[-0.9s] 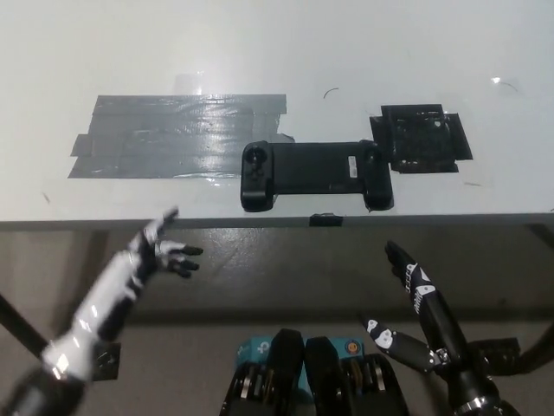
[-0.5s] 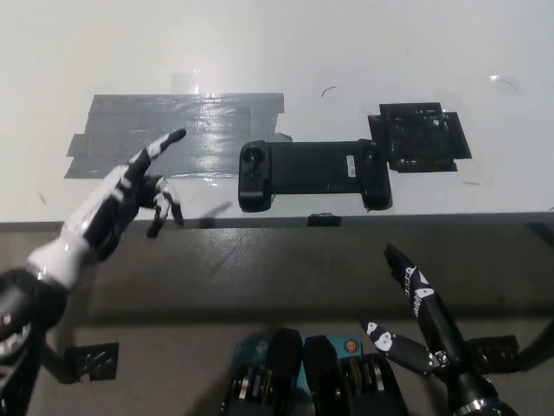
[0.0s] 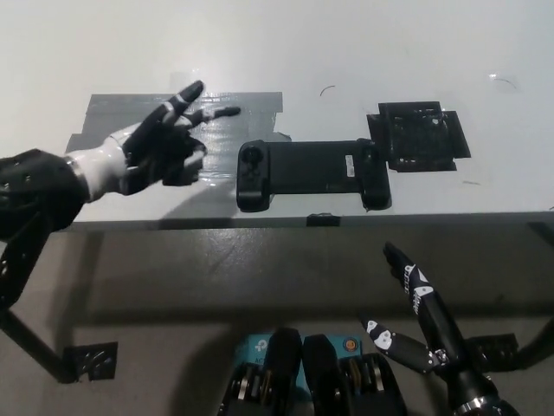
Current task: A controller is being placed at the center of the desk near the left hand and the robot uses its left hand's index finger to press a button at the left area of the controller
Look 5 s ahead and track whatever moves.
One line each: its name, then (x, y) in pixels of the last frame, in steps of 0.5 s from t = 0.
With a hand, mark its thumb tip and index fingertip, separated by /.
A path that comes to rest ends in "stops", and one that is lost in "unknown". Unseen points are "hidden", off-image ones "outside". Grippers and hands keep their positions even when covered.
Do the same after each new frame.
left robot hand: (201, 84)/(239, 110) (224, 123)/(248, 157) (223, 135)/(248, 170) (226, 136)/(249, 171) (231, 138)/(253, 170) (243, 139)/(264, 168) (236, 128)/(253, 158) (233, 128)/(248, 159) (238, 131)/(250, 161) (239, 132)/(250, 162) (240, 138)/(251, 165)
right robot hand: (359, 315)/(387, 244) (357, 315)/(383, 244) (357, 315)/(383, 244) (359, 315)/(383, 247) (361, 313)/(383, 246) (362, 312)/(383, 245) (363, 310)/(383, 244) (363, 309)/(383, 243) (363, 306)/(383, 241) stops

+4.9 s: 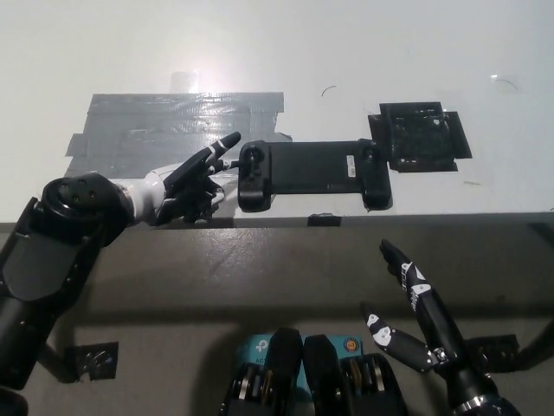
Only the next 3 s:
left robot hand: (238, 135)/(249, 163) (246, 147)/(256, 172) (248, 157)/(263, 180) (248, 171)/(278, 187) (198, 238)/(262, 223) (170, 305)/(219, 285) (175, 327)/(198, 307)
right robot hand: (364, 304)/(383, 241) (364, 304)/(382, 241) (364, 304)/(381, 242) (364, 306)/(381, 245) (365, 317)/(382, 257) (365, 339)/(382, 281) (362, 348)/(382, 286)

